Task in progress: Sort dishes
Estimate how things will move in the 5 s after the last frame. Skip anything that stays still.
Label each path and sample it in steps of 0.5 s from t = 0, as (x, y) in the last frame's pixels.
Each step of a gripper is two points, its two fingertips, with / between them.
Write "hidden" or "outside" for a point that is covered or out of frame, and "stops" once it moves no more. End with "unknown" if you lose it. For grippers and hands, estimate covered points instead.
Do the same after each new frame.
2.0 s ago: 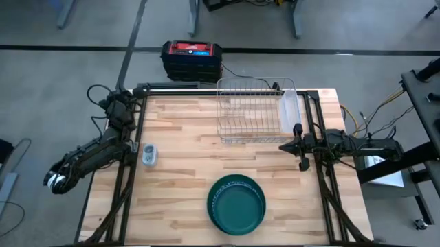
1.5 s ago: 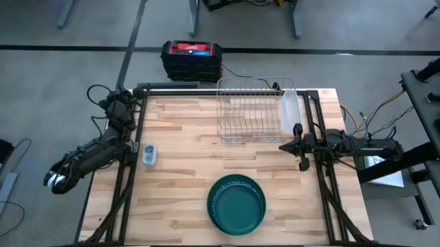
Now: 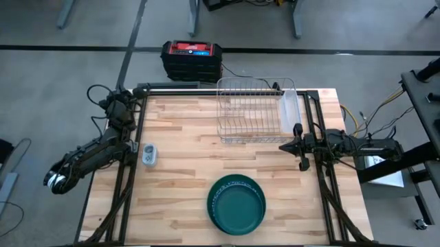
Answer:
robot's left gripper: (121, 84)/(121, 83) (121, 84)/(121, 84) (120, 84)/(120, 84) (117, 77)/(117, 77) (167, 92)/(167, 92) (180, 112)/(180, 112) (197, 121)/(197, 122) (218, 155)/(218, 156) (226, 182)/(226, 182) (232, 179)/(233, 180) (230, 171)/(234, 176)

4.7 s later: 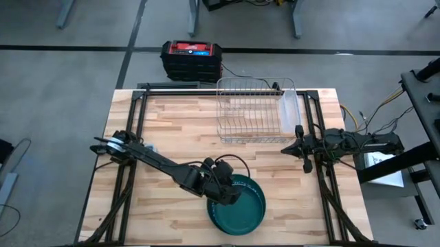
small dark green plate: (237, 210) (237, 210) (238, 210) (238, 210) (238, 209) (238, 209) (237, 209) (237, 209) (237, 210) (236, 210) (238, 194)
robot's left gripper: (232, 175)/(234, 177) (229, 171)/(234, 176) (231, 173)/(237, 178) (226, 182)/(232, 188) (218, 187)/(225, 192) (217, 190)/(223, 195) (217, 193)/(223, 199) (216, 195)/(221, 199) (218, 197)/(219, 198) (219, 195)/(219, 195) (224, 187)/(224, 187)

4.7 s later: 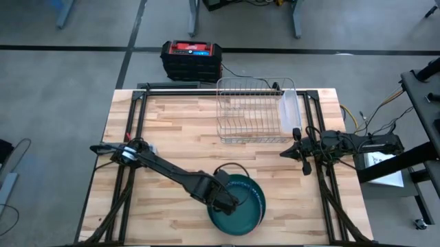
small dark green plate: (236, 210) (239, 183) (243, 156) (240, 112) (232, 93) (224, 99) (224, 86) (235, 102) (243, 104) (241, 87) (239, 77)
robot's left gripper: (220, 192)/(220, 192) (225, 182)/(225, 182) (223, 142)/(223, 142) (219, 100)/(219, 100) (216, 86)/(216, 86) (208, 83)/(208, 83) (212, 71)/(212, 71) (225, 84)/(225, 84) (227, 89)/(227, 89) (227, 65)/(227, 65) (231, 59)/(231, 59)
robot's right gripper: (280, 155)/(280, 155) (280, 155)/(280, 155) (280, 155)/(280, 155) (280, 155)/(280, 155) (280, 152)/(280, 152) (279, 148)/(279, 148) (279, 139)/(279, 139) (286, 132)/(286, 132) (286, 133)/(286, 133) stops

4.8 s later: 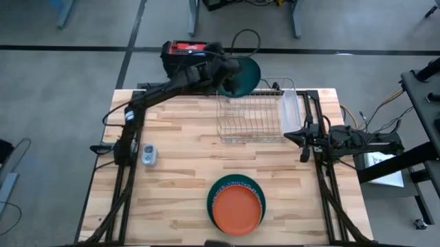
small dark green plate: (239, 77) (240, 77) (239, 81) (238, 85) (237, 88) stops
robot's left gripper: (229, 57)/(229, 57) (237, 60)/(237, 60) (237, 63)/(237, 63) (236, 69)/(236, 69) (234, 71)/(234, 71) (235, 74)/(235, 74) (234, 74)/(235, 76) (235, 72)/(236, 79) (235, 71)/(236, 78) (233, 93)/(235, 102) (226, 141)/(224, 149)
robot's right gripper: (284, 135)/(284, 135) (283, 135)/(283, 135) (283, 136)/(283, 136) (283, 136)/(283, 136) (283, 136)/(283, 136) (283, 136)/(283, 136) (283, 136)/(283, 136) (283, 136)/(283, 136) (283, 136)/(283, 136) (283, 139)/(283, 139) (271, 142)/(271, 142)

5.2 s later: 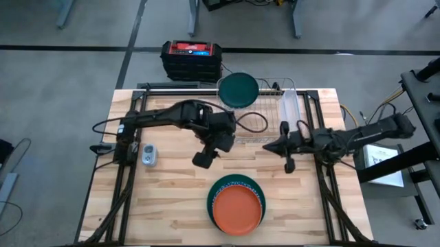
robot's left gripper: (223, 148)/(219, 155) (208, 143)/(205, 151) (208, 160)/(205, 168) (210, 165)/(207, 172) (212, 166)/(209, 173) stops
robot's right gripper: (261, 149)/(261, 149) (251, 161)/(251, 161) (259, 176)/(259, 176) (256, 188)/(256, 188) (249, 196)/(251, 188) (246, 191)/(248, 183) (245, 190)/(247, 185) (246, 188)/(246, 188) (244, 181)/(244, 181) (240, 185)/(240, 185) (238, 185)/(238, 183)

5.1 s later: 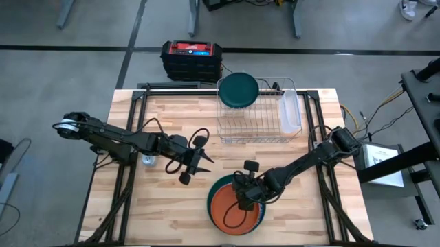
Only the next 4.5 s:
orange plate: (235, 209) (236, 208) (237, 212) (237, 211) (237, 211) (237, 211) (233, 211) (235, 206) (239, 194) (247, 162)
robot's right gripper: (237, 185)/(238, 183) (236, 181)/(236, 179) (234, 185)/(236, 179) (237, 188)/(237, 182) (235, 189)/(236, 184) (234, 190)/(235, 186) (235, 187)/(235, 187) (236, 184)/(236, 184) (241, 177)/(241, 177) (256, 140)/(256, 140)

